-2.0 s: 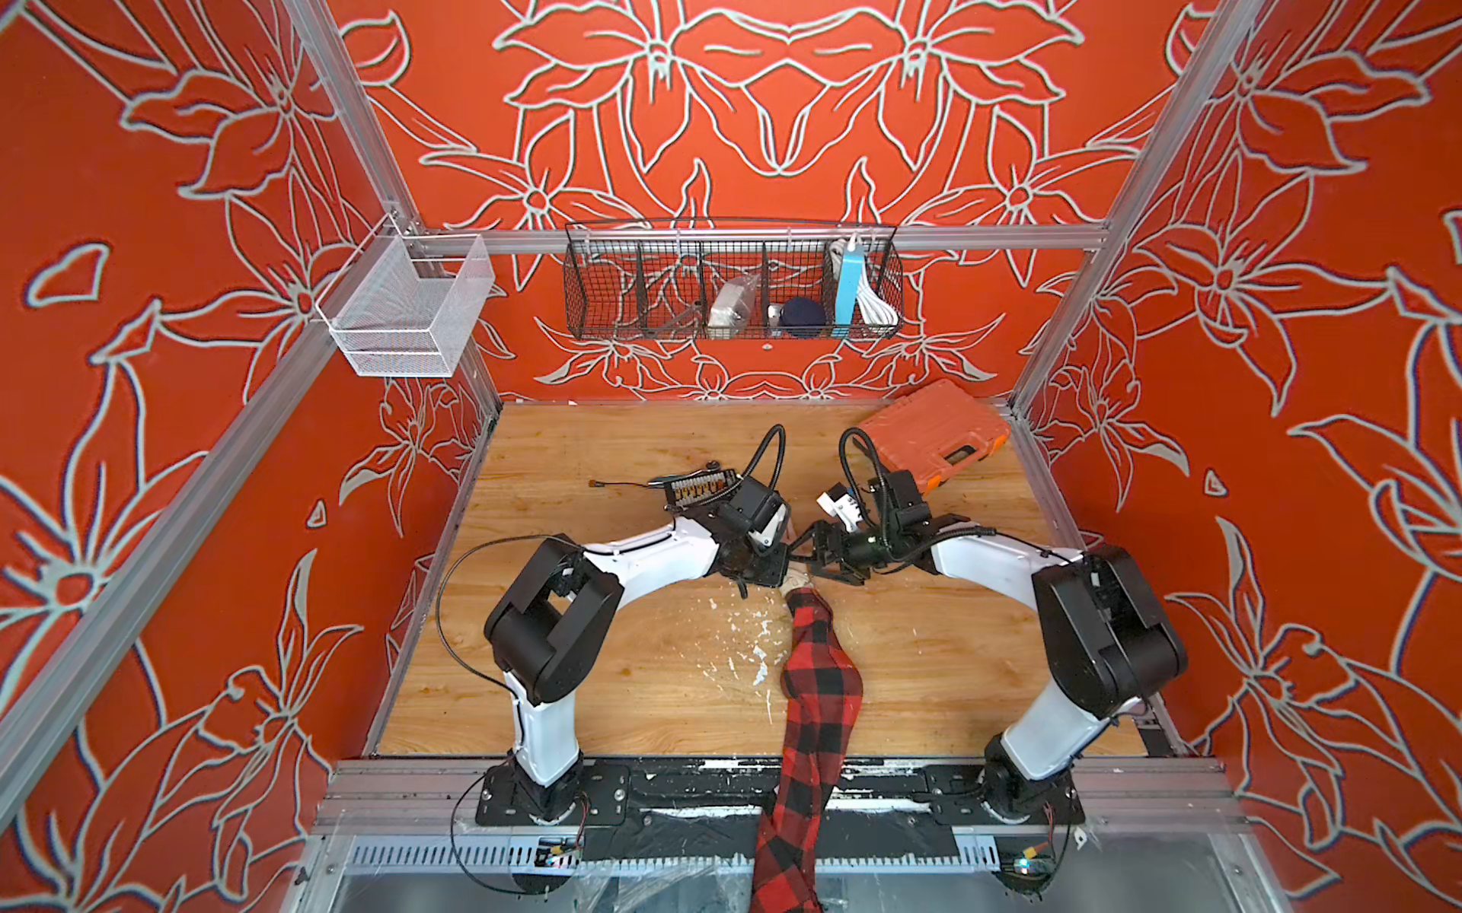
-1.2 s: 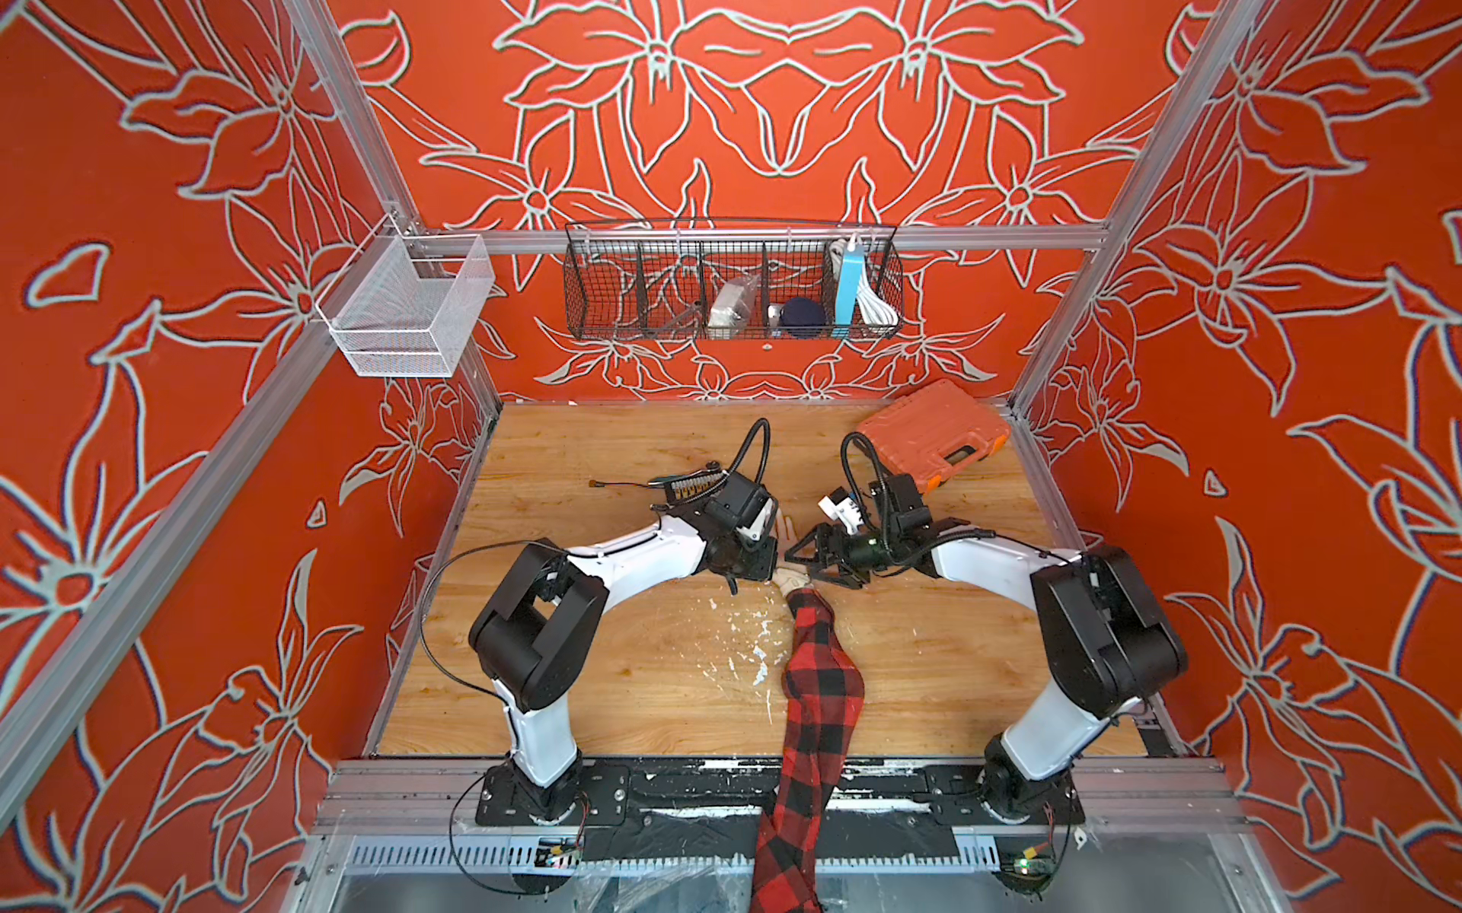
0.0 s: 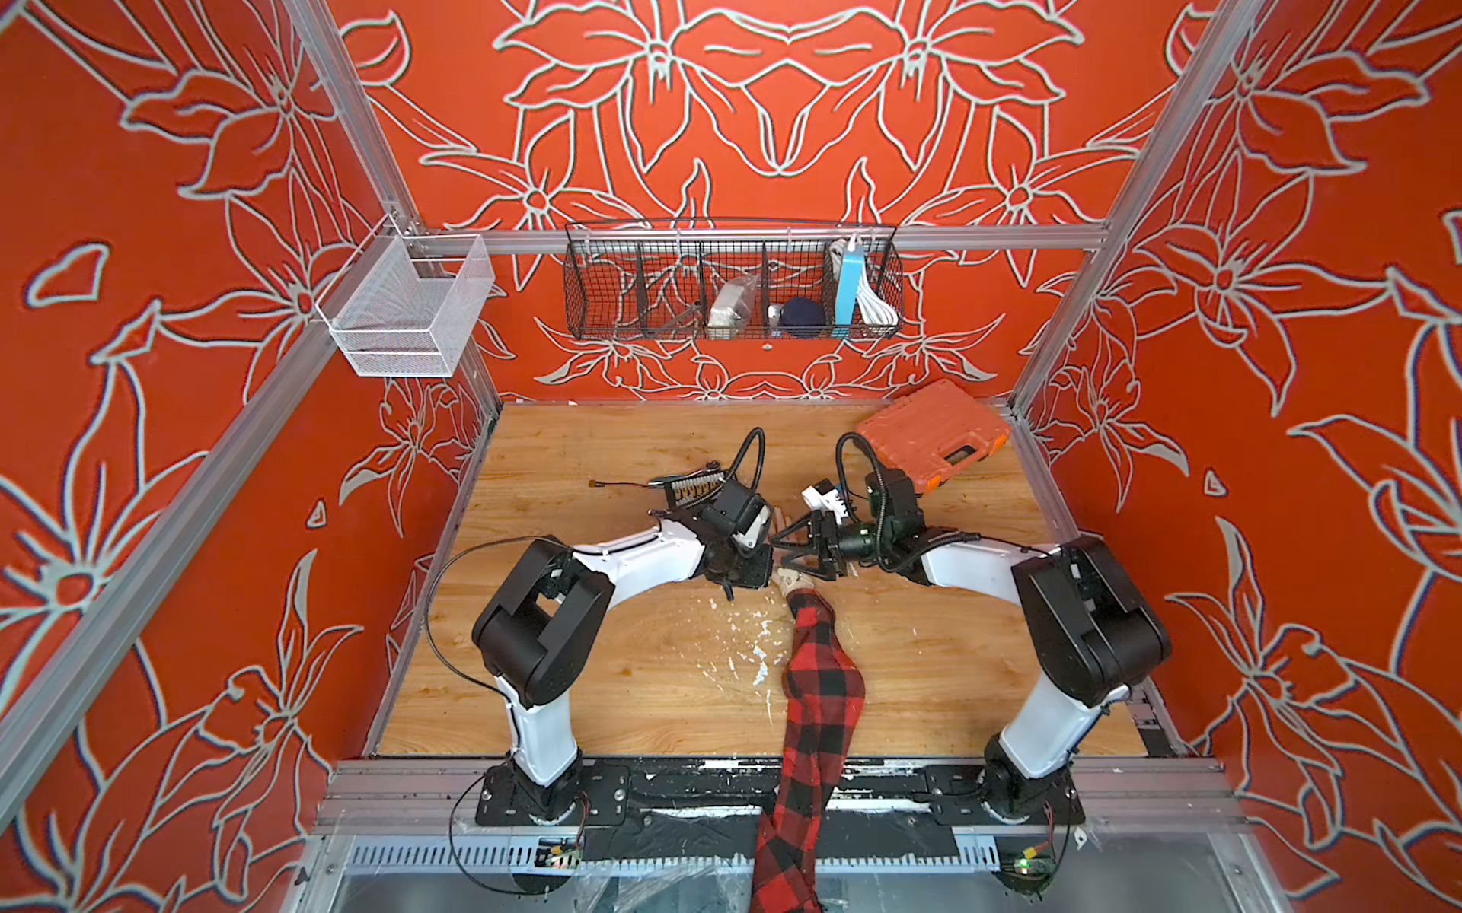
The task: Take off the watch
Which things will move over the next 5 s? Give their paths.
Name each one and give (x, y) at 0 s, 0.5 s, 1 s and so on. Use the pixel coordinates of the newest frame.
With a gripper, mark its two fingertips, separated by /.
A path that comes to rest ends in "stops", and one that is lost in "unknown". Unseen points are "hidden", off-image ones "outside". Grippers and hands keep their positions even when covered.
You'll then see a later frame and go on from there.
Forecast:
beige wristwatch: (793, 580) (795, 580) (795, 582) (796, 582) (797, 582) (800, 582) (818, 587) (793, 584) (767, 572) hidden (637, 635)
robot's left gripper: (762, 576)/(767, 577) (764, 569)/(777, 572) (786, 553)/(804, 568) (799, 568)/(813, 586) (795, 569)/(804, 581) (788, 571)/(795, 579) (788, 564)/(794, 572) (788, 552)/(794, 559) (776, 527)/(782, 535) (711, 538)/(719, 545) (634, 575)/(644, 580)
robot's right gripper: (772, 543)/(782, 562) (791, 535)/(809, 548) (808, 541)/(828, 553) (837, 540)/(857, 554) (836, 542)/(856, 556) (837, 545)/(856, 558) (837, 546)/(856, 559) stops

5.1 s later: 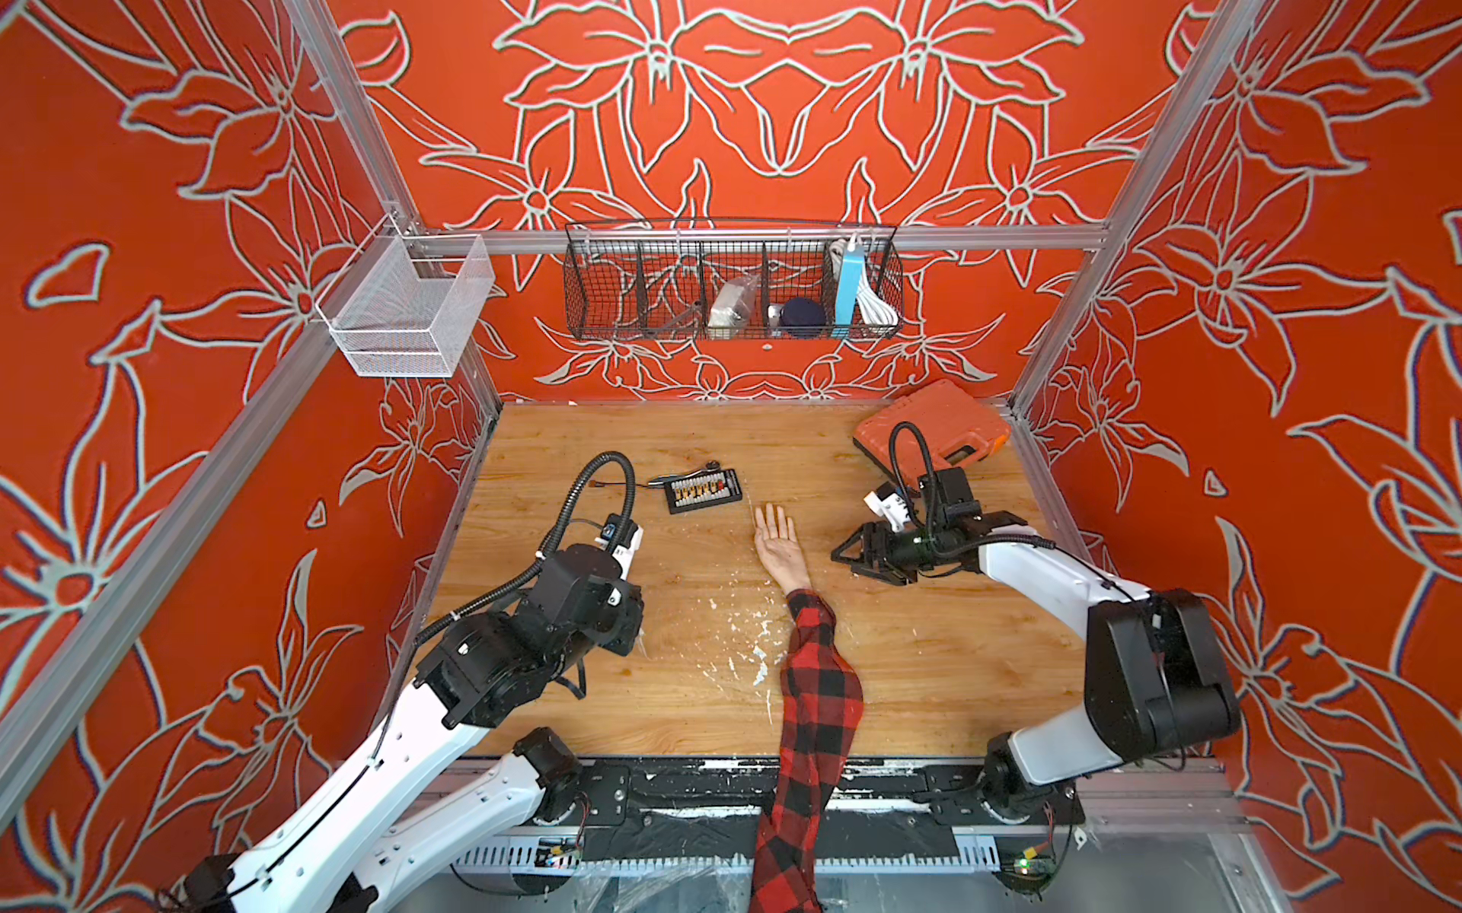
beige wristwatch: (637, 635) (653, 632) (662, 619) (662, 611) stops
robot's left gripper: (627, 586)/(637, 590) (649, 584)/(659, 587) (660, 575)/(669, 577) (668, 562)/(676, 565) (671, 550)/(679, 552) (667, 540)/(675, 542) (653, 529)/(681, 533) (609, 525)/(662, 527) (558, 553)/(613, 550) (547, 545)/(602, 536) (564, 545)/(617, 540)
robot's right gripper: (832, 557)/(851, 569) (832, 556)/(851, 568) (832, 556)/(851, 568) (833, 555)/(852, 566) (836, 556)/(855, 567) (839, 561)/(859, 571) (847, 559)/(878, 568) (900, 531)/(957, 528) (939, 537)/(999, 536) stops

